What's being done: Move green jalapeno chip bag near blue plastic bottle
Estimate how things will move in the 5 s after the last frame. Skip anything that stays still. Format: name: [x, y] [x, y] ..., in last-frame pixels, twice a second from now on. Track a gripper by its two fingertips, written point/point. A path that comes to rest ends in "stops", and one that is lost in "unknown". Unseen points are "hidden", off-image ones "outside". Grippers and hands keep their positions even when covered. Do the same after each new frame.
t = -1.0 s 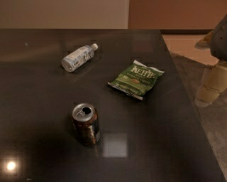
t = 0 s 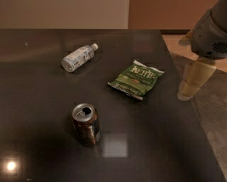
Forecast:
green Kettle chip bag: [137, 80] [137, 80] [137, 80] [137, 80] [137, 80] [136, 80] [136, 80] [128, 79] [120, 73] [114, 68] [110, 65]
robot gripper: [183, 98]/[180, 43] [160, 98]/[157, 47] [144, 102]/[142, 56] [135, 106]/[134, 64] [132, 109]/[133, 69] [130, 108]/[132, 75] [131, 98]/[134, 85] [127, 95]/[129, 85] [121, 85]/[122, 76] [115, 79]/[117, 71] [112, 76]/[113, 68]

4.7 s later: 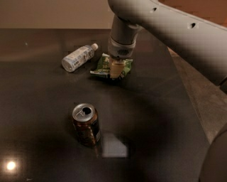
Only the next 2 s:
robot gripper: [113, 77]/[115, 69] [111, 75]/[113, 67] [109, 74]/[111, 63] [108, 77]/[109, 57] [109, 82]/[109, 51]

